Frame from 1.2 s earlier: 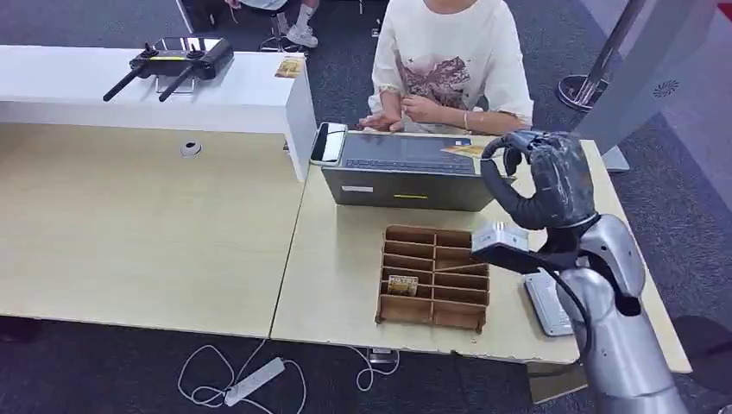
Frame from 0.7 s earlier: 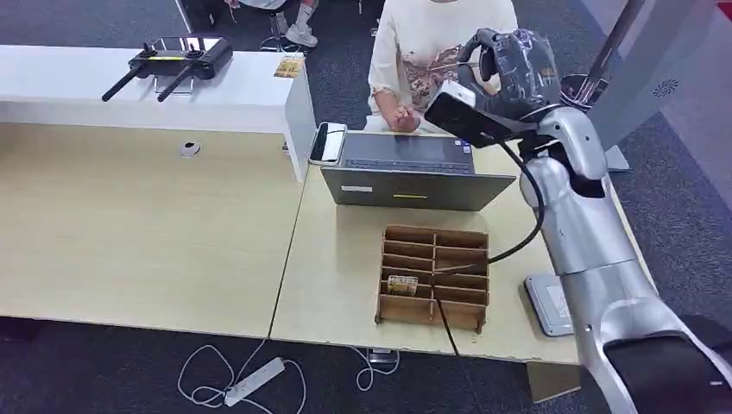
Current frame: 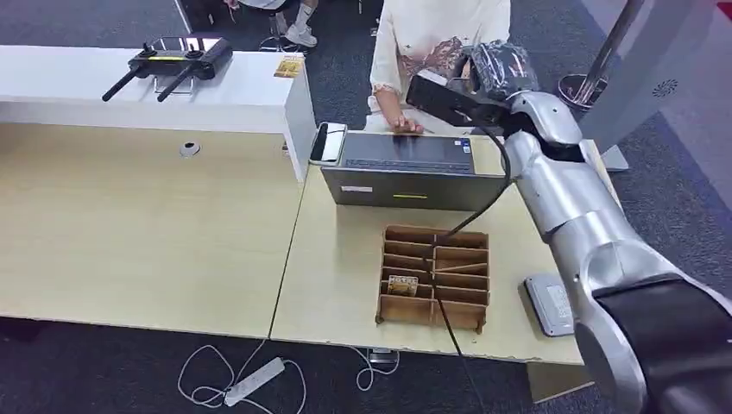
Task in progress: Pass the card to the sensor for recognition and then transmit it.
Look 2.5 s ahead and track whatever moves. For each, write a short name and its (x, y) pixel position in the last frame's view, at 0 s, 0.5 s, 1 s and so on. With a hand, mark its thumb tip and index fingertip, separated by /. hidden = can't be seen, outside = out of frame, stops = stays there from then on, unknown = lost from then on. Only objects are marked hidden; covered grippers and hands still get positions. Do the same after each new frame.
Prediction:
yellow-brown card: (445, 79) (448, 80) (454, 78) hidden (546, 144) (545, 145)
robot hand: (454, 85)/(456, 74) (453, 88)/(459, 70) (448, 88)/(468, 34) (461, 96)/(530, 17) (520, 157)/(604, 75) (543, 272)/(636, 181)
human hand on the right: outside (461, 86)/(451, 91) (471, 94)/(463, 101) (518, 139)/(516, 149) (533, 142)/(533, 156) (536, 145)/(536, 161)

